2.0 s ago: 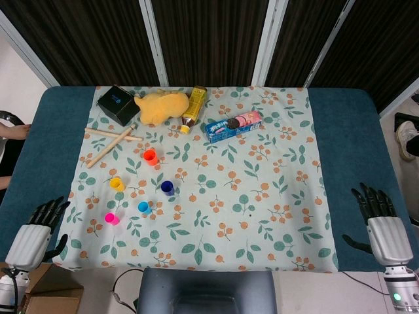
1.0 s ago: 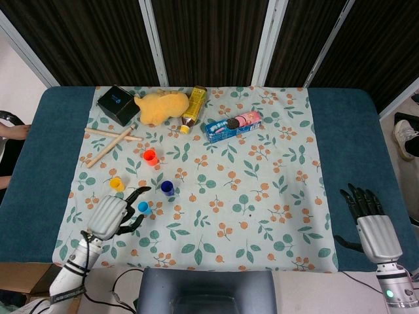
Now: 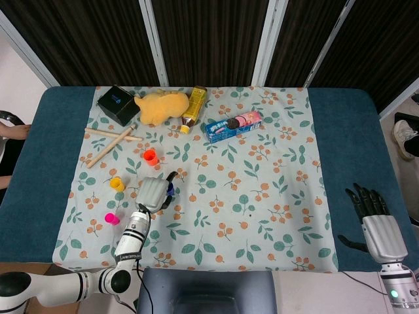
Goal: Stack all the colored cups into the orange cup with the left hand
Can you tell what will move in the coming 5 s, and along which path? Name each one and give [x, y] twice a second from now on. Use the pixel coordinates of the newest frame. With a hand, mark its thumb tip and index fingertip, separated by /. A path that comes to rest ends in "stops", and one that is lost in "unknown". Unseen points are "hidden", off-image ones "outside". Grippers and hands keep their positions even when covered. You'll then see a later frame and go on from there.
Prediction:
dark blue cup: [168, 188] [168, 188] [164, 180] [145, 147] [148, 151] [150, 154] stops
yellow cup: [117, 184] [117, 184] [117, 184] hidden [117, 184] [117, 184] [117, 184] [117, 186] [116, 190] [117, 189] [130, 172]
left robot hand: [170, 197]/[177, 173] [165, 194]/[170, 180] [162, 185]/[165, 172] [145, 154]/[145, 139] [148, 157]/[148, 143] [149, 160]/[150, 144] [148, 167]/[148, 139] [128, 182]/[131, 158] [116, 190]/[119, 172] [118, 187]/[119, 181] [130, 169]/[130, 166]

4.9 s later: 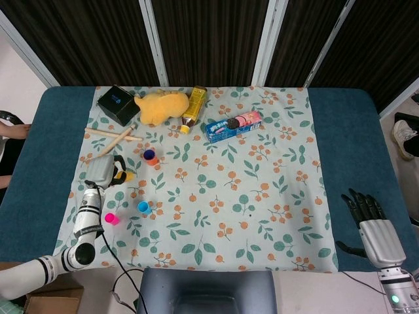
yellow cup: [124, 176] [151, 158] [155, 152] [148, 152] [146, 154] [149, 156] stops
left robot hand: [124, 173]/[124, 169] [151, 155]/[152, 152] [155, 148]/[155, 146] [149, 148]/[148, 145] [146, 151]/[146, 148] [147, 152]/[146, 135] [152, 168]/[155, 141] [144, 199]/[151, 172] [140, 217]/[147, 192] [142, 219]/[149, 196] [144, 217]/[148, 200]
right robot hand: [336, 241]/[342, 194] [346, 239]/[354, 191] [349, 236]/[359, 188] [350, 235]/[361, 187] [350, 235]/[361, 187] [350, 235]/[360, 188] [344, 238]/[352, 190] [337, 244]/[340, 195] [334, 246]/[337, 198] stops

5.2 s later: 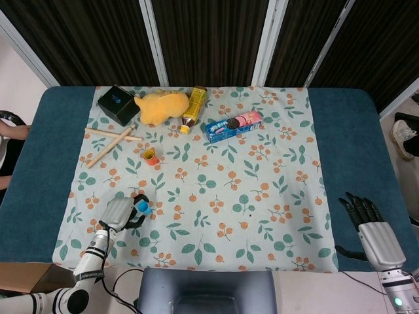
light blue cup: [145, 208] [144, 202] [145, 173] [153, 150] [152, 152] [149, 152] stops
left robot hand: [144, 215]/[148, 201] [144, 208]/[147, 196] [146, 179]/[147, 167] [155, 156]/[156, 144] [154, 157]/[154, 146] [150, 158]/[151, 146] [150, 163]/[150, 143] [139, 187]/[139, 155] [116, 219]/[119, 189] [111, 228]/[114, 205] [114, 226]/[117, 210]
right robot hand: [335, 246]/[338, 198] [336, 246]/[340, 197] [339, 243]/[344, 195] [345, 239]/[353, 191] [345, 238]/[353, 190] [344, 238]/[352, 190] [342, 239]/[350, 191] [337, 243]/[342, 195] [332, 248]/[335, 200] stops

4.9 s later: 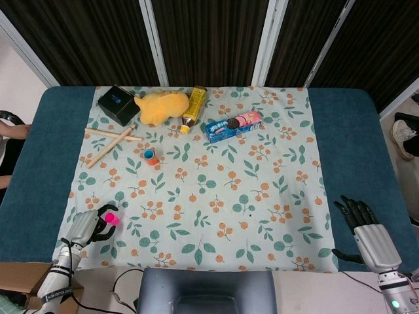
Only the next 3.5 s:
pink cup: [112, 218] [111, 218] [119, 186] [150, 154] [151, 150] [148, 152] stops
left robot hand: [115, 226]/[118, 209] [113, 222]/[116, 213] [122, 191]/[123, 181] [153, 158]/[154, 148] [153, 155]/[154, 146] [151, 157]/[149, 140] [139, 182]/[138, 155] [119, 216]/[124, 190]
right robot hand: [332, 250]/[335, 201] [333, 250]/[335, 201] [333, 249]/[335, 201] [338, 242]/[344, 194] [339, 239]/[346, 192] [338, 239]/[344, 192] [334, 243]/[338, 196] [331, 248]/[332, 201]

